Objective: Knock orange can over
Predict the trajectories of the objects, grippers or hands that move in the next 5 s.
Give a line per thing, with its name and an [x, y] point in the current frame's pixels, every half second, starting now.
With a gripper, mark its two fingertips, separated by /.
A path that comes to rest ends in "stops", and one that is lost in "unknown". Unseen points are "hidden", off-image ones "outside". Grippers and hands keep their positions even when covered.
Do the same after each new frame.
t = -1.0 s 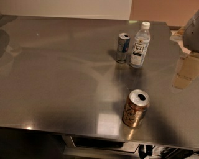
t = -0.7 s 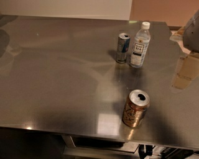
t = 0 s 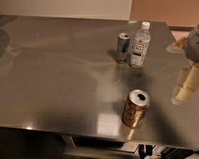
orange soda can: [136, 108] [136, 108] [136, 108] [136, 108] [136, 108] [136, 108] [136, 105] [137, 97] [139, 85] [141, 82] [142, 82]
robot gripper: [167, 50]/[175, 102] [162, 58]/[171, 112] [154, 72]/[160, 129] [148, 79]/[153, 135] [143, 81]/[147, 138] [136, 82]/[137, 133] [134, 85]/[132, 118] [133, 83]/[130, 104] [135, 74]/[132, 91] [136, 72]/[134, 88] [137, 74]/[137, 89]

